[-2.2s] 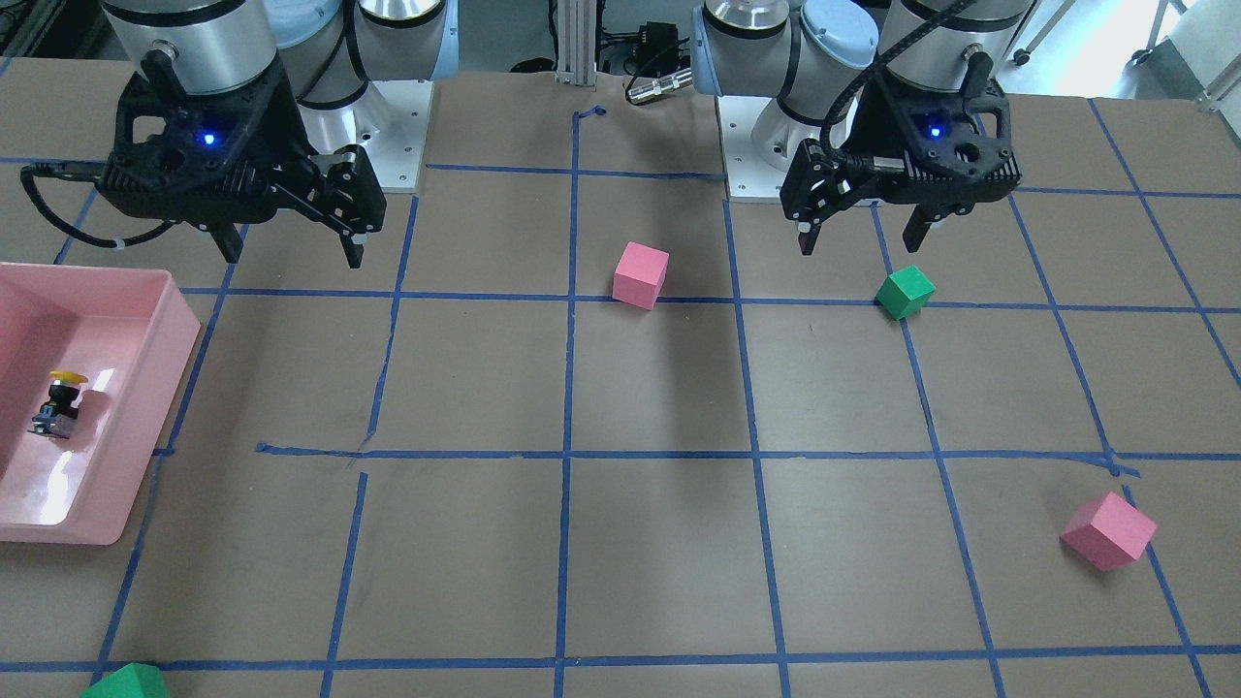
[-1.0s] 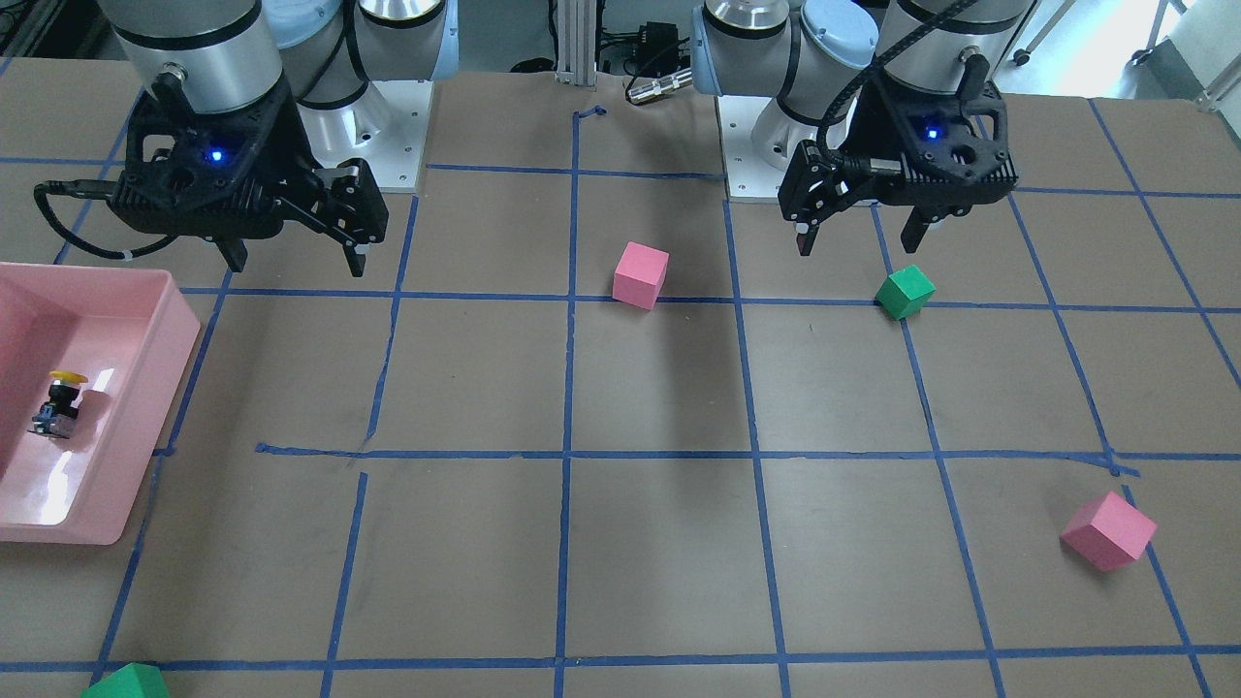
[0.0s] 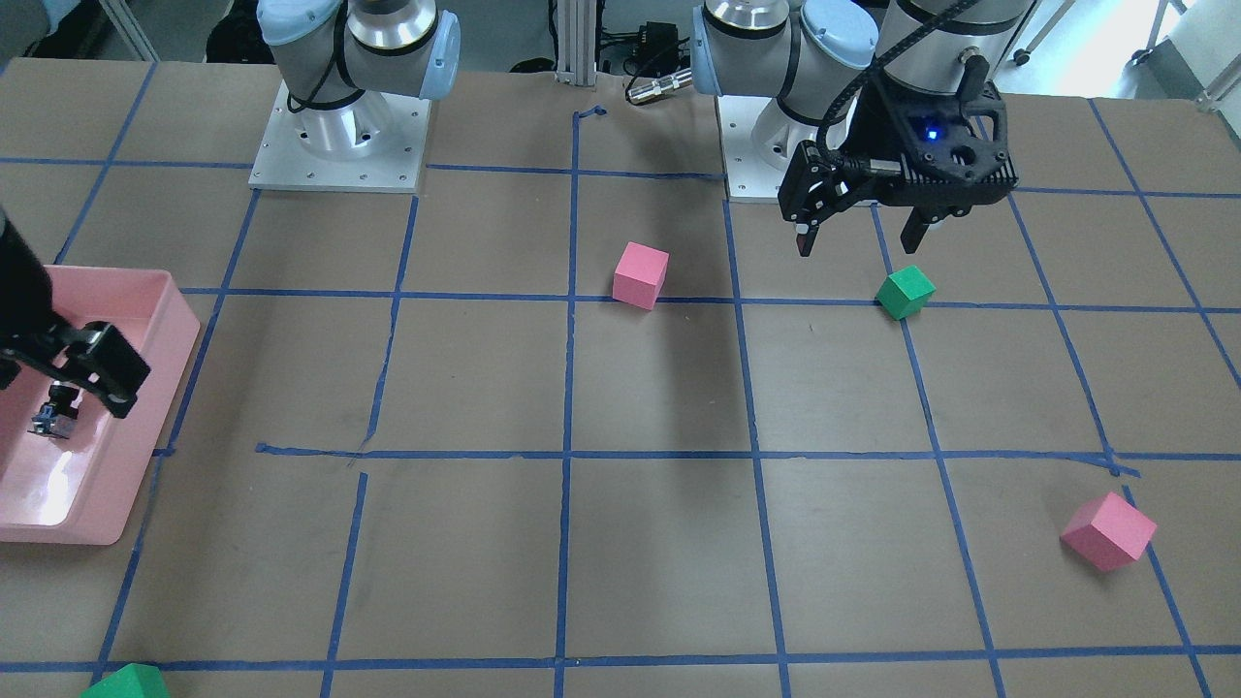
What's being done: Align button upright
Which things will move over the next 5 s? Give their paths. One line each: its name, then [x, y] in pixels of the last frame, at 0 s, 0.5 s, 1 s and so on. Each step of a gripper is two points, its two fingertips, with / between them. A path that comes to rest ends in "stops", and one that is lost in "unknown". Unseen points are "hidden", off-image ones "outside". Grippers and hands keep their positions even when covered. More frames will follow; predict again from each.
robot's right gripper: [160, 411]/[65, 387] [94, 425]/[11, 406] [102, 405]/[32, 393] [126, 395]/[59, 383] [131, 389]/[66, 377] [140, 383]/[75, 373] [144, 380]/[79, 370] [148, 382]/[84, 372] [146, 383]/[89, 375] [142, 384]/[102, 379] [139, 384]/[108, 380]

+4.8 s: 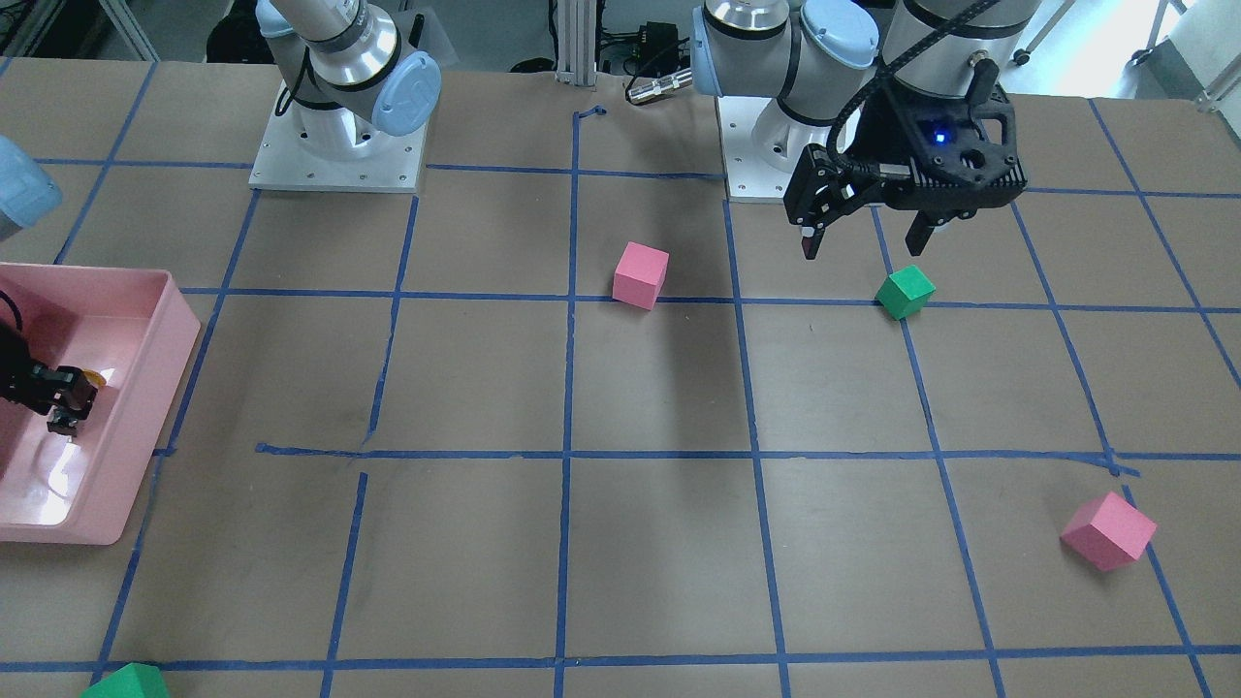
black push button with yellow cap: [72, 401] [63, 399] [54, 398] stops
robot's right gripper: [141, 384]/[107, 380] [131, 383]/[116, 381] [118, 381]/[118, 381] [117, 381]/[116, 381] [132, 382]/[101, 378] [141, 386]/[96, 380] [151, 392]/[108, 387] [153, 392]/[109, 387] [143, 395]/[97, 390] [133, 401]/[85, 396] [151, 407]/[107, 405]

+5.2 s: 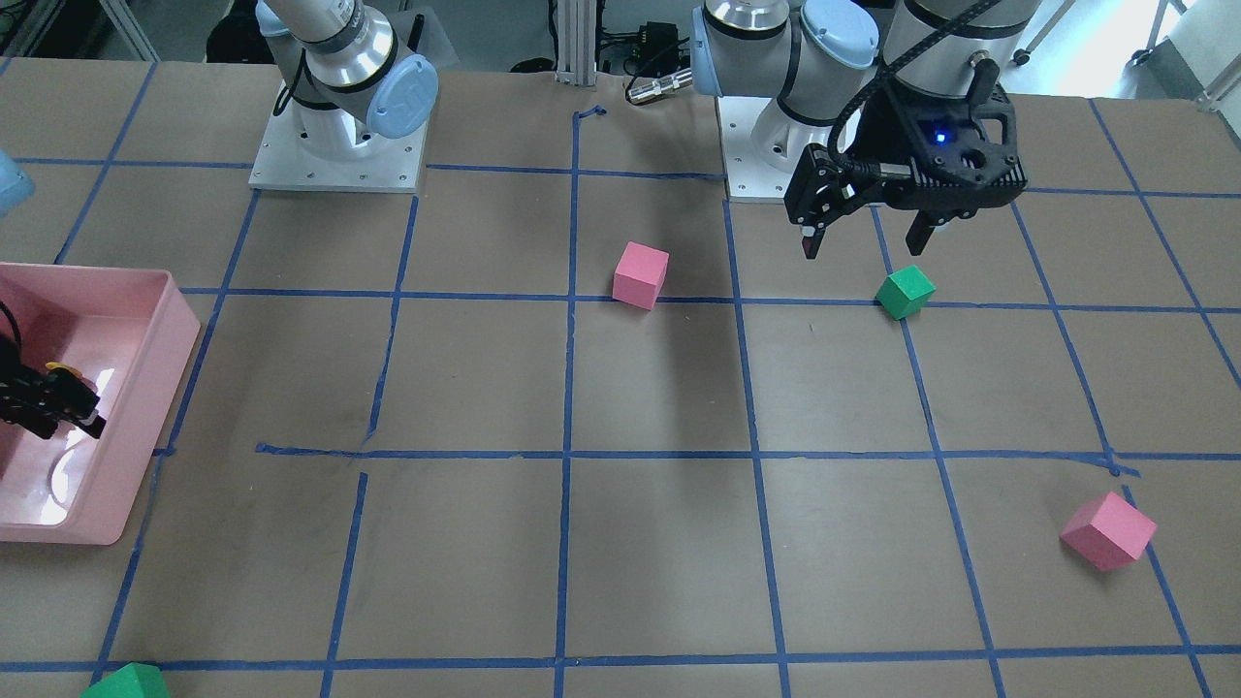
robot's right gripper: [156, 405]/[113, 404] [161, 399]/[119, 398] [160, 397]/[117, 396] [120, 391]/[71, 386] [105, 386]/[54, 376] [100, 393]/[45, 383] [110, 396]/[55, 391] [115, 394]/[59, 389] [117, 395]/[61, 390] [120, 396]/[66, 391] [119, 394]/[73, 390]

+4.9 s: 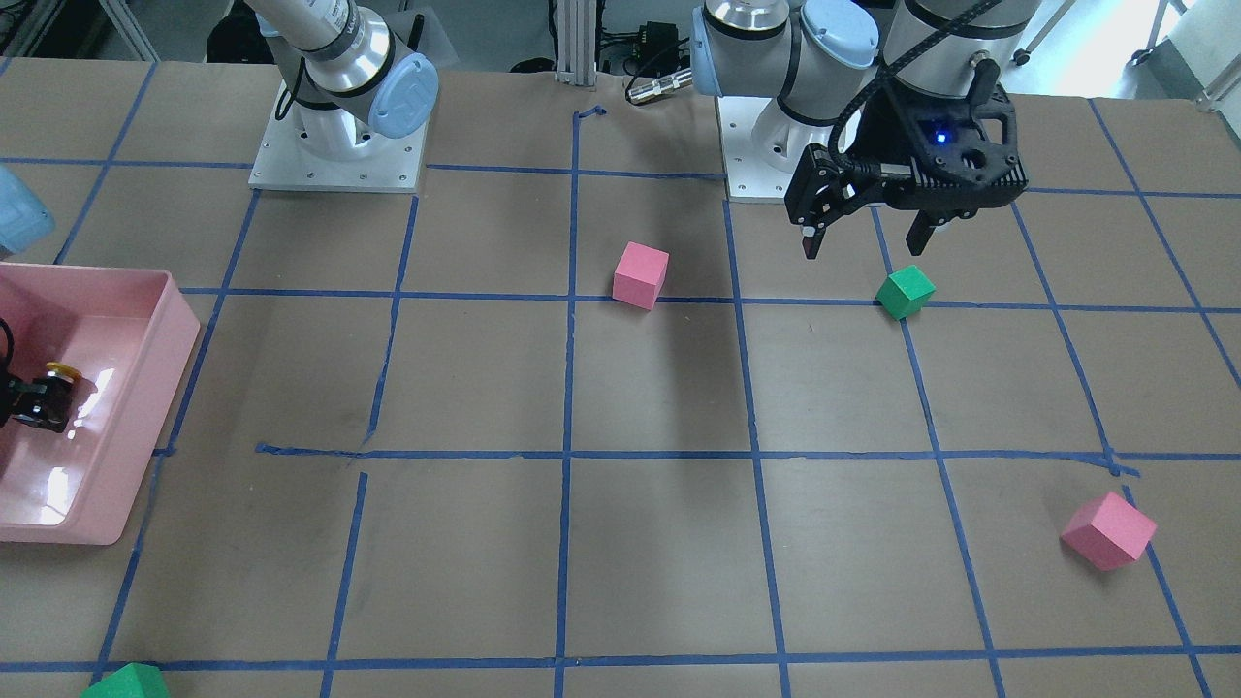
black push button with yellow cap: [49, 396] [49, 396] [39, 391] [14, 378] [49, 384] [84, 391] hidden hidden hidden hidden hidden
robot's right gripper: [119, 395]/[72, 390] [110, 393]/[82, 390] [105, 393]/[76, 390] [76, 385]/[44, 382] [48, 379]/[12, 378] [109, 407]/[69, 411] [278, 431]/[240, 435] [455, 436]/[421, 438] [554, 435]/[521, 437] [594, 451]/[563, 452] [599, 456]/[569, 457]

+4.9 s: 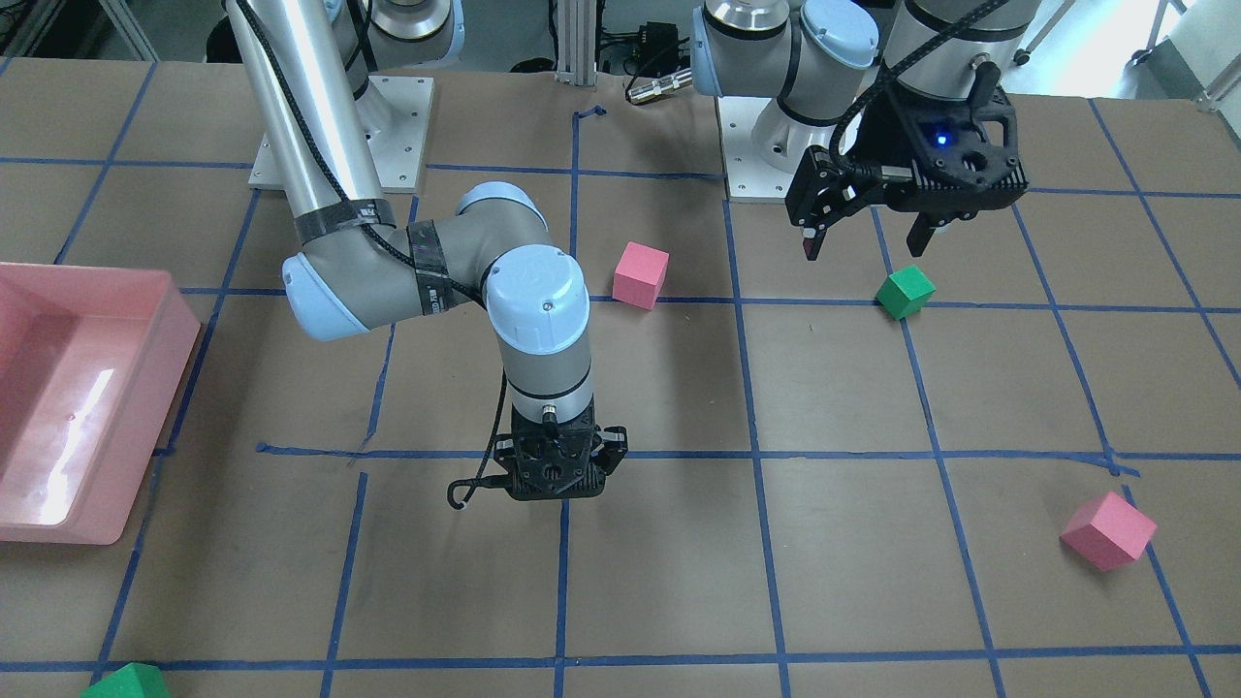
robot's left gripper: [909, 243]/[813, 249] [909, 243]/[813, 250] [909, 243]/[813, 250] [909, 243]/[813, 250] [908, 244]/[813, 250] [900, 242]/[806, 249] [869, 273]/[783, 279] [802, 298]/[724, 307] [756, 324]/[683, 329] [705, 333]/[637, 335] [671, 348]/[606, 350]
robot's right gripper: [599, 455]/[569, 457] [611, 453]/[582, 454] [611, 448]/[582, 449] [609, 445]/[580, 446] [611, 439]/[577, 440] [625, 422]/[555, 426] [486, 400]/[402, 406] [356, 303]/[259, 300] [346, 269]/[247, 265] stops

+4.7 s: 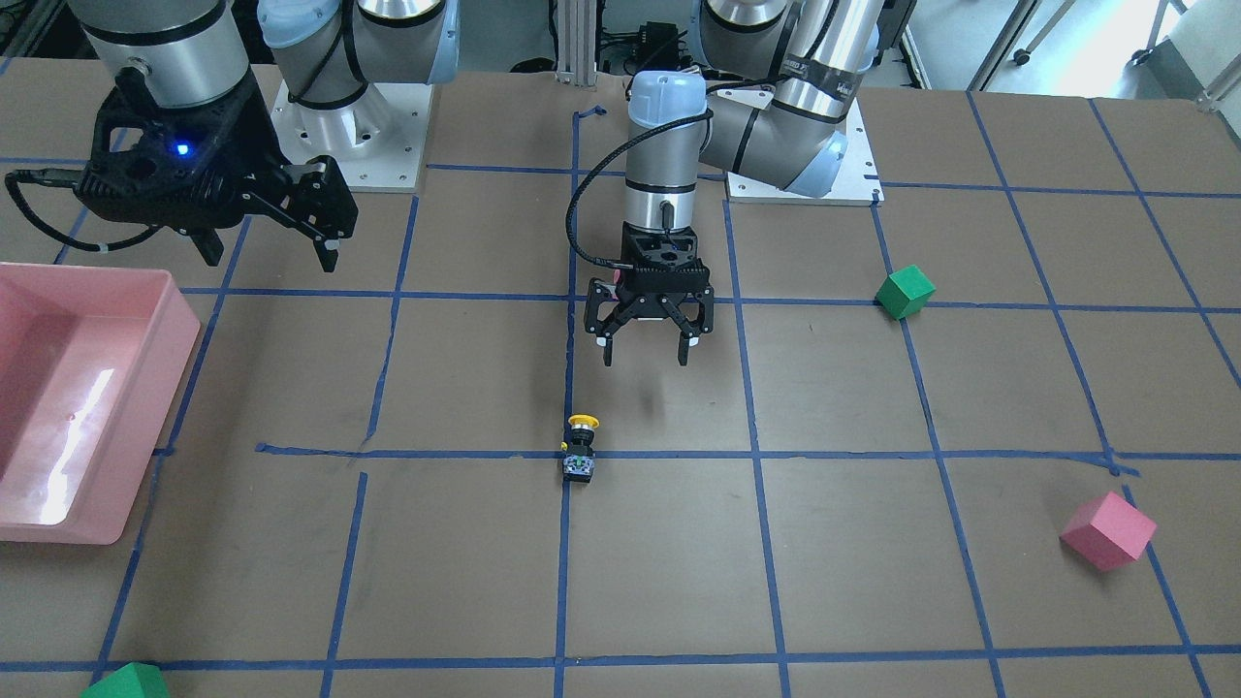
black push button with yellow cap: [580, 448] [580, 448] [580, 448] [580, 448] [580, 448] [580, 448] [583, 451] [594, 462] [605, 473] [600, 468] [590, 458]
robot's left gripper: [692, 336]/[626, 339] [660, 355]/[596, 359] [627, 382]/[564, 383] [625, 392]/[561, 389] [632, 393]/[569, 390] [630, 397]/[579, 395] [620, 402]/[591, 401] [623, 418]/[592, 417] [641, 424]/[610, 426] [638, 407]/[605, 414] [621, 386]/[593, 402]

